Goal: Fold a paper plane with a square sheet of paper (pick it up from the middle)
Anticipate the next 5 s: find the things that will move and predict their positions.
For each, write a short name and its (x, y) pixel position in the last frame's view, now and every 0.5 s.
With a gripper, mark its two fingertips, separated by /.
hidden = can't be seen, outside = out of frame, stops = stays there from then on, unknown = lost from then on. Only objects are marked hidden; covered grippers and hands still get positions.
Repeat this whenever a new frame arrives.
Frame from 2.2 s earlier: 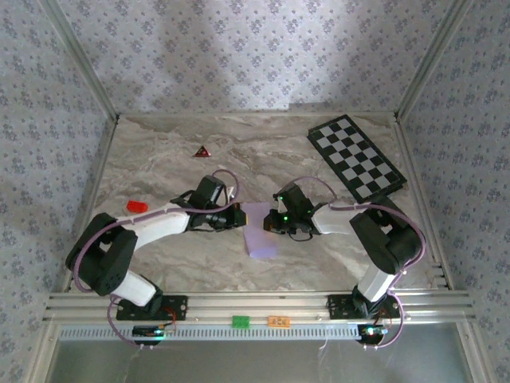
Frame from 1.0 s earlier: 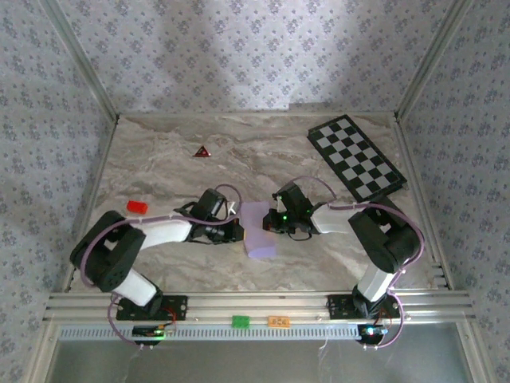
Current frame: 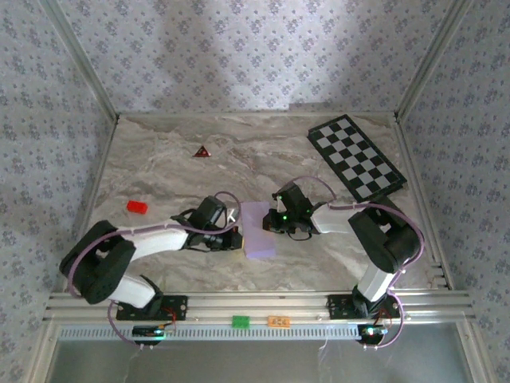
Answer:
robot's left gripper: (242, 245)/(242, 245) (249, 244)/(250, 244) (245, 251)/(245, 251) (250, 248)/(251, 248) (248, 255)/(249, 255) (245, 259)/(245, 259) (253, 237)/(253, 237) (253, 251)/(254, 251) (245, 257)/(246, 257) (254, 219)/(254, 219) (253, 242)/(253, 242)

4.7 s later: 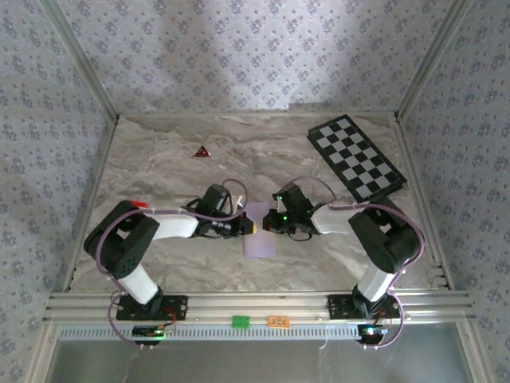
robot's left gripper: (255, 230)/(255, 230) (253, 242)/(253, 242) (252, 236)/(252, 236) (250, 244)/(250, 244) (245, 218)/(245, 217) (253, 204)/(254, 203) (255, 201)/(256, 201) (256, 202)/(257, 202) (254, 202)/(255, 202) (253, 210)/(253, 210) (253, 210)/(254, 210)
robot's right gripper: (265, 227)/(266, 227) (265, 227)/(266, 227) (266, 227)/(266, 227) (264, 226)/(268, 226) (292, 204)/(315, 211) (299, 226)/(314, 234) (294, 235)/(307, 243) (290, 238)/(304, 245) (284, 242)/(296, 248) (277, 244)/(288, 249) (273, 238)/(281, 243)

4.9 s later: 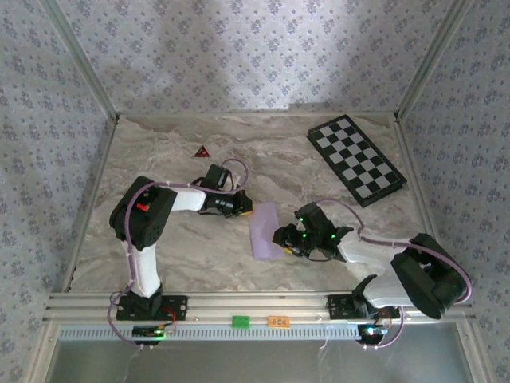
robot's left gripper: (253, 210)/(253, 210) (253, 210)/(254, 210) (253, 210)/(254, 210) (257, 212)/(257, 212) (252, 208)/(258, 206) (247, 205)/(255, 205) (235, 213)/(243, 215) (252, 235)/(262, 244) (271, 244)/(279, 258) (272, 239)/(279, 251) (273, 241)/(275, 246)
robot's right gripper: (273, 240)/(281, 246) (275, 234)/(280, 238) (274, 234)/(277, 237) (276, 234)/(276, 235) (276, 235)/(276, 235) (273, 231)/(274, 233) (270, 230)/(270, 230) (275, 224)/(276, 225) stops

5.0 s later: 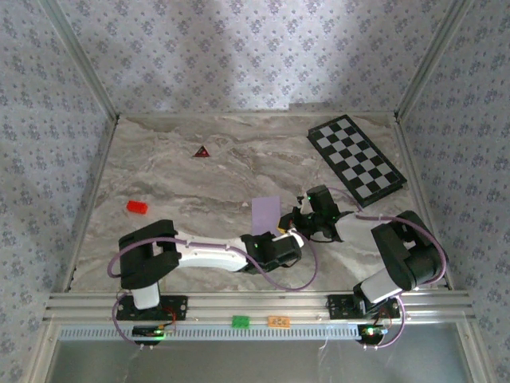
robot's left gripper: (273, 241)/(275, 246) (274, 243)/(274, 243) (270, 238)/(271, 238) (273, 234)/(273, 234) (278, 232)/(278, 232) (267, 233)/(267, 233) (270, 234)/(270, 234) (270, 234)/(271, 234) stops
robot's right gripper: (277, 227)/(277, 227) (277, 226)/(278, 228) (301, 218)/(310, 226) (311, 221)/(321, 229) (310, 224)/(318, 230) (305, 229)/(311, 234) (288, 236)/(289, 236) (286, 234)/(286, 234) (288, 233)/(288, 233) (286, 233)/(287, 233) (280, 237)/(281, 237)

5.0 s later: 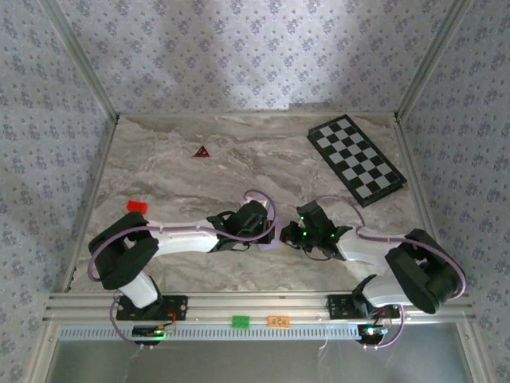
robot's left gripper: (272, 231)/(273, 231) (273, 231)/(273, 231) (269, 230)/(270, 230) (266, 231)/(266, 231) (262, 229)/(262, 229) (258, 230)/(258, 230) stops

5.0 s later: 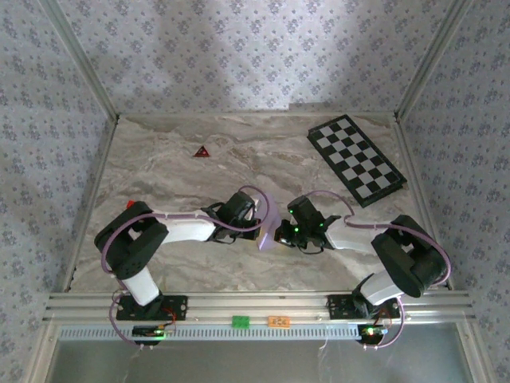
robot's right gripper: (276, 239)/(277, 239) (276, 239)/(277, 239) (276, 239)/(277, 239) (276, 239)/(277, 239) (279, 230)/(280, 230) (268, 222)/(268, 222) (271, 229)/(272, 229) (276, 221)/(276, 221) (279, 222)/(280, 223) (283, 219)/(283, 220) (286, 216)/(286, 216)

